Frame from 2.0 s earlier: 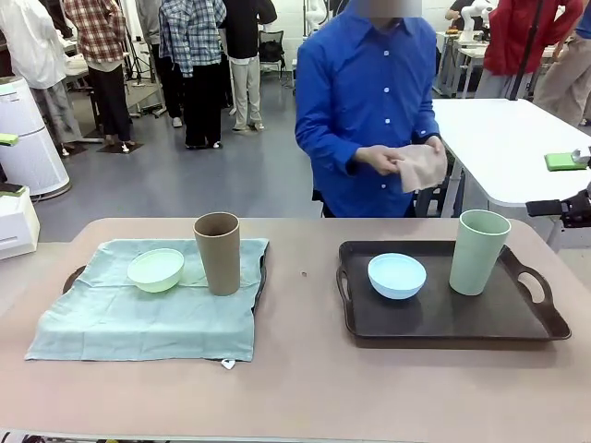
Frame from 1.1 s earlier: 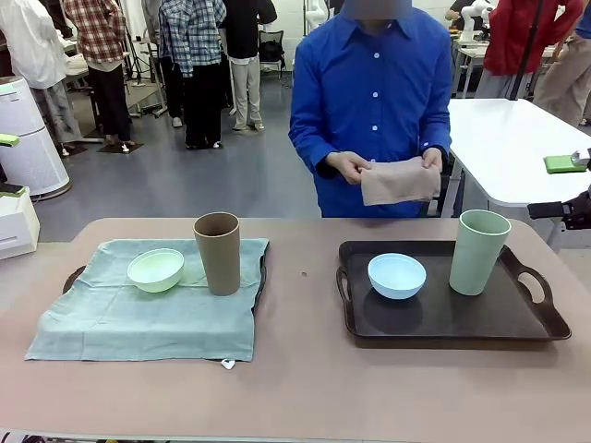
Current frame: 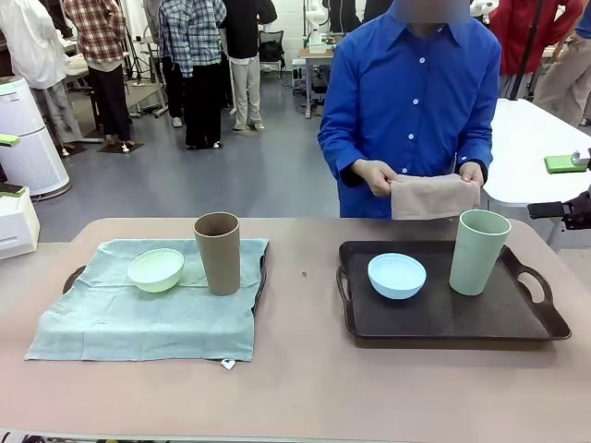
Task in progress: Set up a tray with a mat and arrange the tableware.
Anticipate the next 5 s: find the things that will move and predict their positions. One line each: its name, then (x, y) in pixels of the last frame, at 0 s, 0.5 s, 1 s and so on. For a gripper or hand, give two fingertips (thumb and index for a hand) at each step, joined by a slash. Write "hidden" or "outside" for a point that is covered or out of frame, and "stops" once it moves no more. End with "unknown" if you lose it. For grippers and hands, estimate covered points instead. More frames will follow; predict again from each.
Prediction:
beige cloth mat: (434, 197) (431, 195) (423, 188) (429, 188) (400, 194) (399, 189) (397, 187) (409, 187) (419, 188) (409, 188) (396, 183)
hand on the left: (401, 179)/(392, 189) (398, 175)/(390, 186) (387, 188)/(381, 201) (402, 155)/(403, 168) (406, 146)/(400, 164) (407, 147)/(401, 162) (409, 147)/(405, 159) (407, 142)/(407, 156) (367, 149)/(370, 162) (347, 149)/(347, 160) (361, 133)/(358, 143)
hand on the right: (464, 179)/(473, 185) (462, 174)/(470, 181) (442, 157)/(452, 163) (416, 148)/(425, 158) (406, 149)/(406, 160) (406, 144)/(407, 154) (409, 139)/(414, 152) (425, 142)/(429, 152) (473, 142)/(471, 151) (480, 160)/(478, 169) (462, 166)/(464, 180)
robot's left gripper: (16, 146)/(22, 191) (16, 146)/(22, 191) (16, 146)/(22, 191) (36, 130)/(26, 168) (112, 122)/(70, 137) (212, 154)/(168, 162) (215, 153)/(171, 161) (227, 156)/(183, 164) (323, 151)/(276, 159) (361, 170)/(317, 173) (361, 165)/(317, 168)
robot's right gripper: (531, 211)/(545, 166) (531, 211)/(545, 166) (531, 211)/(545, 166) (569, 190)/(587, 158) outside (584, 221)/outside (588, 208)/outside (575, 201)/outside (580, 191)/outside (575, 195)/outside (576, 194)/outside

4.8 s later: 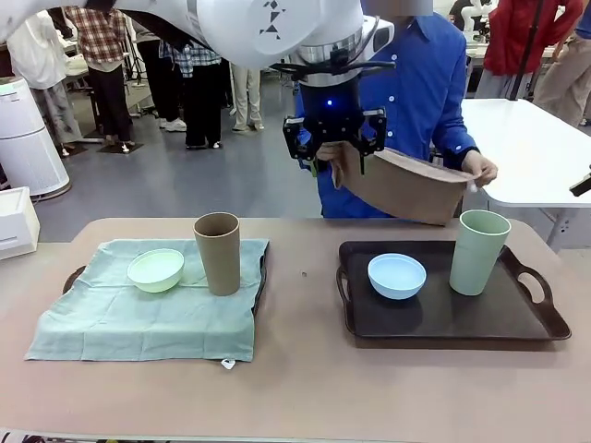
light blue bowl: (397, 276) (397, 276) (397, 276) (397, 276) (397, 276) (397, 276) (397, 276) (397, 276) (400, 275) (404, 274) (412, 260)
tall green cup: (478, 251) (478, 251) (478, 251) (478, 251) (478, 251) (478, 251) (470, 253) (466, 253) (464, 253) (470, 250) (492, 230)
beige cloth mat: (401, 187) (390, 177) (397, 175) (404, 175) (405, 175) (407, 175) (412, 181) (410, 180) (407, 176) (403, 174) (402, 166)
hand on the left: (340, 148)/(338, 158) (392, 111)/(387, 122) (409, 108)/(401, 121) (416, 110)/(406, 124) (413, 113)/(408, 126) (411, 119)/(409, 131) (384, 127)/(382, 138) (351, 124)/(351, 135) (332, 120)/(332, 132) (327, 121)/(327, 132) (327, 113)/(329, 123)
hand on the right: (477, 174)/(477, 184) (441, 154)/(446, 175) (421, 131)/(420, 145) (417, 120)/(415, 129) (419, 118)/(418, 128) (421, 120)/(421, 131) (448, 124)/(445, 134) (472, 125)/(466, 136) (486, 124)/(478, 135) (482, 122)/(474, 133) (482, 113)/(475, 124)
robot's left gripper: (362, 170)/(318, 173) (373, 170)/(331, 176) (379, 202)/(340, 208) (381, 230)/(344, 234) (385, 243)/(348, 247) (381, 257)/(345, 259) (384, 270)/(349, 270) (382, 274)/(362, 274) (386, 276)/(372, 277) (378, 276)/(377, 276) (383, 267)/(381, 267)
robot's right gripper: (574, 194)/outside (551, 197)/(569, 220) (518, 226)/(538, 247) (498, 229)/(519, 251) (483, 238)/(503, 260) (474, 243)/(495, 265) (454, 258)/(475, 280) (447, 263)/(463, 280) (449, 266)/(461, 279) (453, 267)/(462, 276) (470, 238)/(492, 260)

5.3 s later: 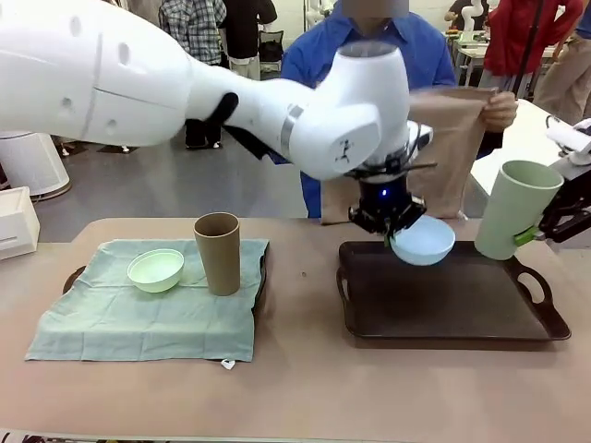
light blue bowl: (422, 240) (445, 186) (447, 185) (447, 187) (448, 187) (449, 186) (441, 195) (433, 204) (426, 214) (412, 243) (404, 262)
tall green cup: (516, 209) (542, 185) (545, 187) (545, 189) (544, 188) (544, 187) (542, 197) (540, 207) (536, 217) (516, 245) (496, 253)
beige cloth mat: (404, 157) (418, 211) (442, 247) (449, 268) (451, 287) (452, 306) (452, 305) stops
hand on the left: (337, 100)/(339, 111) (348, 194)/(340, 204) (349, 238)/(352, 253) (349, 241)/(349, 257) (348, 237)/(343, 252) (347, 234)/(336, 246) (350, 222)/(342, 233) (354, 210)/(348, 220) (362, 200)/(359, 209) (354, 197)/(351, 208) (344, 198)/(341, 209)
hand on the right: (491, 99)/(485, 109) (514, 187)/(512, 197) (556, 230)/(567, 250) (547, 233)/(557, 253) (524, 230)/(529, 246) (501, 226)/(501, 239) (471, 214)/(470, 226) (441, 202)/(439, 213) (425, 195)/(423, 206) (426, 202)/(430, 209) (420, 201)/(422, 207)
robot's left gripper: (392, 241)/(390, 242) (412, 184)/(410, 184) (411, 189)/(409, 189) (412, 189)/(410, 189) (412, 189)/(410, 189) (412, 188)/(410, 189) (412, 189)/(410, 189) (399, 207)/(397, 207) (396, 214)/(394, 214) (383, 249)/(381, 249) (376, 265)/(374, 265)
robot's right gripper: (491, 217)/(515, 240) (516, 194)/(545, 223) (515, 199)/(544, 228) (514, 198)/(543, 227) (514, 198)/(544, 227) (514, 198)/(544, 227) (514, 198)/(544, 227) (511, 221)/(539, 247) (510, 223)/(538, 249) (489, 257)/(515, 282) (471, 259)/(495, 284)

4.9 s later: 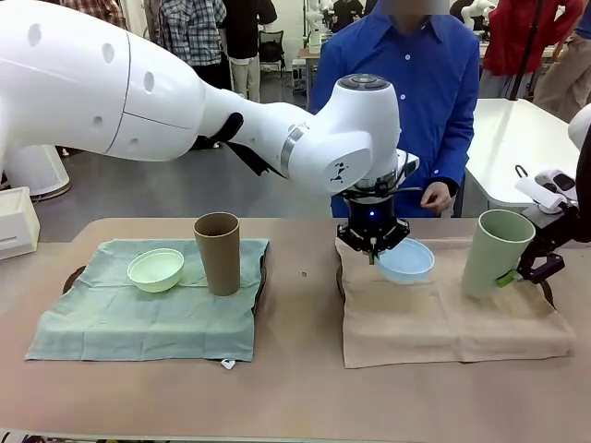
light blue bowl: (404, 260) (404, 270) (402, 275) stops
hand on the left: (349, 197)/(346, 209) (323, 201)/(319, 211) (310, 204)/(306, 214) (307, 207)/(303, 216) (307, 212)/(302, 220) stops
hand on the right: (423, 201)/(426, 207) (410, 199)/(409, 207) (402, 201)/(401, 210) (399, 205)/(400, 214) (400, 211)/(404, 219) stops
robot's left gripper: (376, 262)/(374, 262) (378, 273)/(376, 273) (391, 271)/(362, 272) (393, 272)/(362, 272) (393, 265)/(357, 264) (358, 224)/(320, 219) (283, 185)/(245, 173) (287, 192)/(249, 179) (288, 191)/(250, 178) (288, 187)/(250, 175) (187, 123)/(155, 133)
robot's right gripper: (473, 259)/(497, 284) (470, 261)/(494, 286) (471, 258)/(499, 287) (491, 265)/(511, 289) (532, 254)/(547, 274) outside outside/(587, 204) outside/(575, 198) outside/(577, 198) outside/(578, 197) outside

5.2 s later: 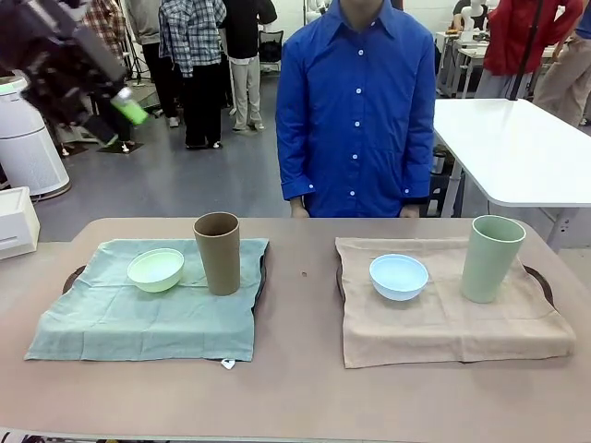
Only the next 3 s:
robot's left gripper: (143, 123)/(116, 141) (174, 123)/(145, 139) (22, 62)/(29, 111) outside/(5, 145) stops

